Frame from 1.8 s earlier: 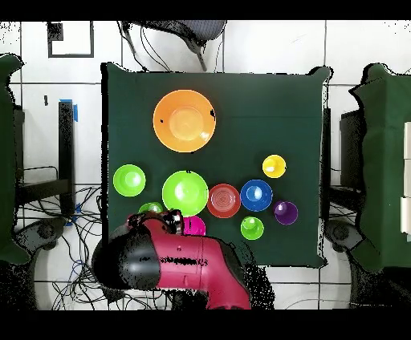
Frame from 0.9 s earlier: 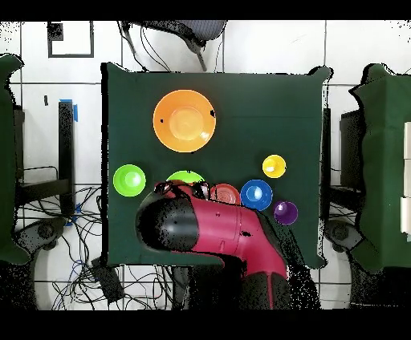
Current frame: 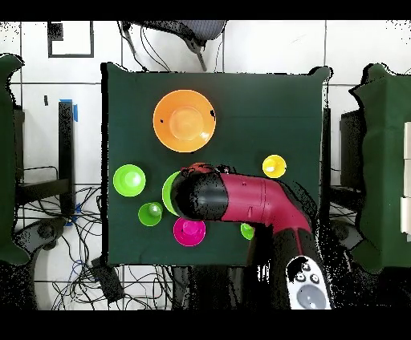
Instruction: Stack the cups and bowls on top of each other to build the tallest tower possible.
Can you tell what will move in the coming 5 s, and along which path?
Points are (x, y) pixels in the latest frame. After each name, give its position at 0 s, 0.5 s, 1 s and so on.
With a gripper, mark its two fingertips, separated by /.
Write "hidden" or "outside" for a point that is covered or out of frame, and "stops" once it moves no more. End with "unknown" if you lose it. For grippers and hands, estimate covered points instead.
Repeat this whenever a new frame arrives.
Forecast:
gripper: (202, 172)/(216, 171) (198, 161)/(212, 160) (195, 159)/(209, 158) (202, 151)/(215, 148) (205, 140)/(219, 137) (207, 134)/(220, 132) (211, 136)/(223, 133) (207, 138)/(219, 136) (207, 136)/(220, 134) (209, 134)/(221, 133) (203, 140)/(215, 138)

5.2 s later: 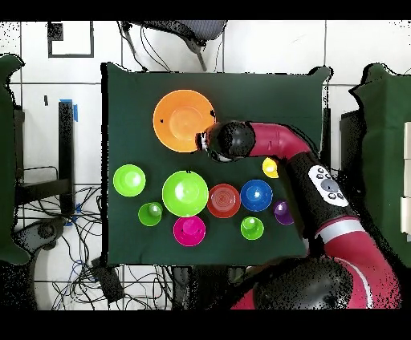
large orange bowl: (184, 121) (186, 121) (186, 120) (175, 135) (170, 139) (168, 138) (169, 137) (170, 138) (179, 135) (187, 128) (190, 117)
gripper: (202, 141)/(213, 140) (199, 145)/(210, 143) (198, 145)/(210, 143) (203, 142)/(203, 142) (202, 141)/(202, 141) (201, 140)/(201, 140) (197, 146)/(197, 146) (199, 147)/(199, 147) (208, 138)/(208, 138) (220, 124)/(220, 124) (220, 108)/(220, 108)

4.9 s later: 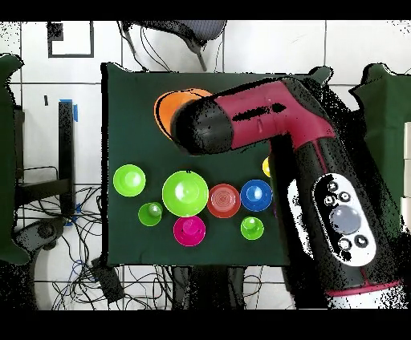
large orange bowl: (189, 120) (193, 107) (219, 94) (242, 91) (255, 88) (271, 94) (286, 100) (295, 110) (293, 119) (283, 122) (268, 114)
gripper: (221, 112)/(221, 112) (222, 96)/(222, 96) (240, 85)/(240, 85) (264, 84)/(264, 84) (274, 85)/(274, 85) (285, 92)/(285, 92) (299, 101)/(299, 101) (306, 111)/(306, 111) (303, 123)/(303, 123) (293, 127)/(293, 127) (276, 119)/(276, 119)

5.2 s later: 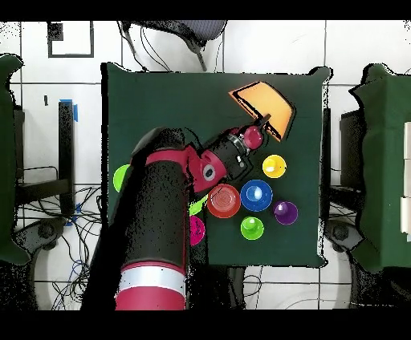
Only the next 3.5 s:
large orange bowl: (263, 110) (269, 103) (285, 105) (290, 110) (284, 111) (270, 109) (264, 112) (262, 119)
gripper: (269, 115)/(269, 115) (278, 113)/(278, 113) (293, 115)/(293, 115) (295, 122)/(295, 122) (284, 123)/(284, 123) (272, 124)/(272, 124) (268, 126)/(268, 126) (267, 134)/(267, 134)

